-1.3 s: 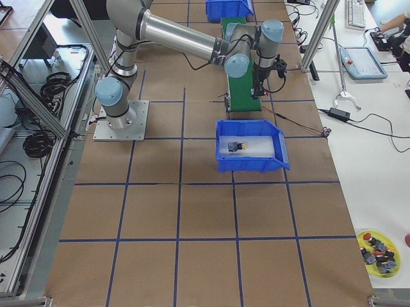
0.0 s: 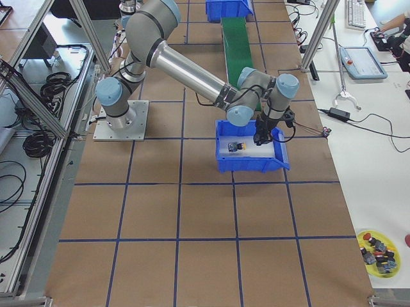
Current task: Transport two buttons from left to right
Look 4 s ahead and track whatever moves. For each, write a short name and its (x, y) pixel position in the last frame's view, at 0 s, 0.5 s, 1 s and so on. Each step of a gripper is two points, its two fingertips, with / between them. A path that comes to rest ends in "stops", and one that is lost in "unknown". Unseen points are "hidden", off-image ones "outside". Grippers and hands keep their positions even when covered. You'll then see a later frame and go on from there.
black push button with red cap: (262, 139) (262, 146) stops
robot's right gripper: (255, 140)/(257, 147) (256, 145)/(258, 152) (256, 146)/(258, 153) (257, 140)/(261, 154) (260, 130)/(265, 146) (250, 93)/(253, 109) (235, 53)/(235, 65) (222, 44)/(221, 57) (217, 39)/(216, 52)

